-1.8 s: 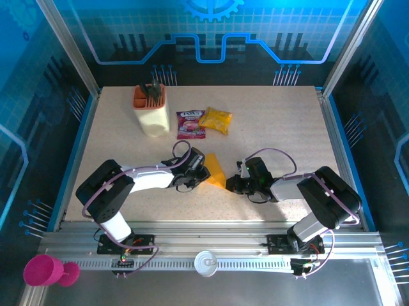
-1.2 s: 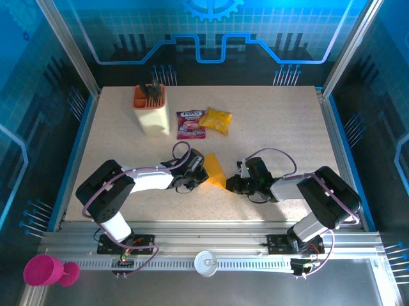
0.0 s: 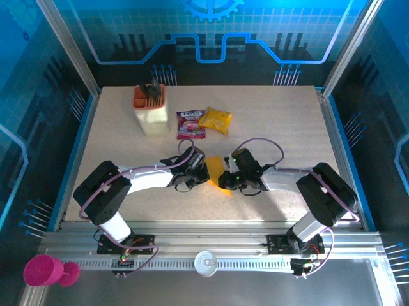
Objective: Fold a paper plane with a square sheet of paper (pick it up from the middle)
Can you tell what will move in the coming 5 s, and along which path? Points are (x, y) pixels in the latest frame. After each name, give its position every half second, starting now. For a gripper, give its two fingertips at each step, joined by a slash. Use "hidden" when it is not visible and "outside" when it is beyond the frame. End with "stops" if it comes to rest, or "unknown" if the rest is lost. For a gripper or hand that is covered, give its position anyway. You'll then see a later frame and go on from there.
robot's left gripper: (207, 177)/(207, 177) (207, 178)/(207, 178) (209, 175)/(209, 175) (210, 175)/(210, 175) (210, 175)/(210, 175) (209, 174)/(209, 174) (209, 174)/(209, 174) (208, 174)/(208, 174) (208, 174)/(208, 174) (207, 174)/(210, 172) (200, 171)/(208, 167)
robot's right gripper: (219, 184)/(219, 184) (217, 184)/(218, 184) (214, 185)/(221, 182) (217, 186)/(223, 183) (218, 186)/(222, 183) (222, 188)/(226, 186) (225, 189)/(228, 187) (225, 189)/(230, 186) (226, 189)/(227, 189) stops

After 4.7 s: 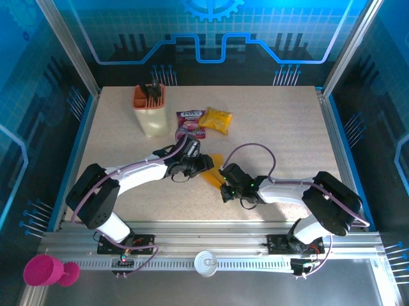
robot's left gripper: (203, 170)/(211, 166) (201, 174)/(202, 174) (208, 178)/(208, 178) (214, 173)/(214, 173) stops
robot's right gripper: (224, 190)/(224, 190) (223, 190)/(223, 190) (222, 190)/(222, 190) (222, 190)/(223, 190) (222, 190)/(222, 190) (222, 189)/(222, 189) (222, 189)/(222, 189) (232, 191)/(233, 191) (223, 183)/(223, 183) (218, 183)/(219, 183) (220, 186)/(220, 186)

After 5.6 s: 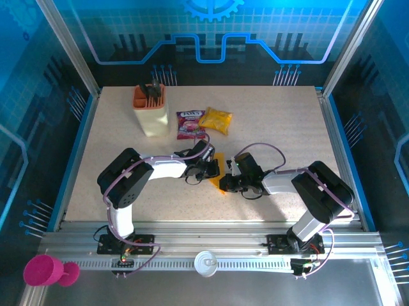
robot's left gripper: (216, 173)/(217, 173) (211, 165)/(211, 165) (203, 154)/(203, 154) (207, 150)/(207, 150) (217, 170)/(217, 170) (217, 170)/(217, 170) (219, 172)/(219, 172) (219, 172)/(219, 172) (218, 169)/(218, 169) (211, 171)/(211, 171) (211, 171)/(211, 171)
robot's right gripper: (220, 187)/(220, 187) (220, 188)/(221, 188) (220, 188)/(221, 188) (220, 188)/(220, 188) (220, 188)/(220, 188) (221, 188)/(221, 188) (226, 193)/(226, 193) (228, 195)/(228, 195) (246, 206)/(246, 206) (226, 188)/(227, 188) (216, 176)/(216, 176)

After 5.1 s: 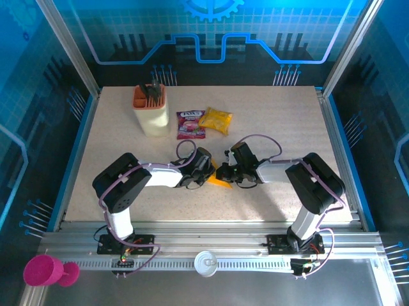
robot's left gripper: (211, 171)/(211, 171) (212, 171)/(212, 171) (212, 174)/(212, 174) (216, 177)/(216, 177) (209, 175)/(210, 175) (185, 165)/(185, 165) (193, 161)/(193, 161) (207, 170)/(207, 170) (206, 168)/(206, 168) stops
robot's right gripper: (216, 177)/(216, 177) (221, 181)/(222, 181) (222, 181)/(222, 181) (222, 181)/(222, 182) (221, 182)/(221, 182) (219, 181)/(219, 181) (219, 180)/(219, 181) (220, 180)/(220, 181) (237, 192)/(237, 192) (232, 182)/(238, 184) (229, 184)/(234, 186)

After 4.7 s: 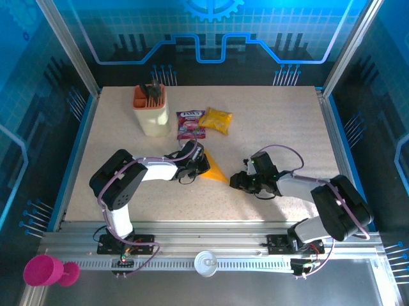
robot's right gripper: (230, 184)/(236, 186) (229, 184)/(233, 186) (227, 182)/(231, 185) (227, 182)/(231, 184) (220, 170)/(224, 172) (228, 180)/(233, 182) (228, 179)/(231, 181) (227, 180)/(231, 182) (227, 180)/(230, 182) stops

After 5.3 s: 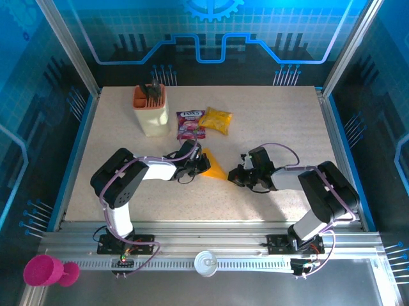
orange folded paper: (207, 166) (237, 146) (267, 127) (250, 155) (229, 170) (229, 170) (229, 170) (228, 171) (228, 170) (227, 169) (231, 171)
robot's left gripper: (208, 166)/(208, 166) (185, 153)/(187, 152) (176, 165)/(179, 163) (170, 168)/(172, 166) (165, 170)/(168, 168) (193, 169)/(196, 167) (226, 181)/(229, 180) (221, 174)/(223, 173) (220, 172)/(221, 172) (220, 173)/(220, 173) (215, 171)/(220, 170)
robot's right gripper: (227, 179)/(228, 179) (246, 147)/(247, 147) (271, 138)/(271, 138) (239, 172)/(239, 172) (212, 198)/(220, 188) (239, 165)/(250, 164) (246, 174)/(254, 178) (242, 174)/(248, 178) (236, 177)/(241, 180) (235, 174)/(238, 176) (239, 179)/(239, 179)

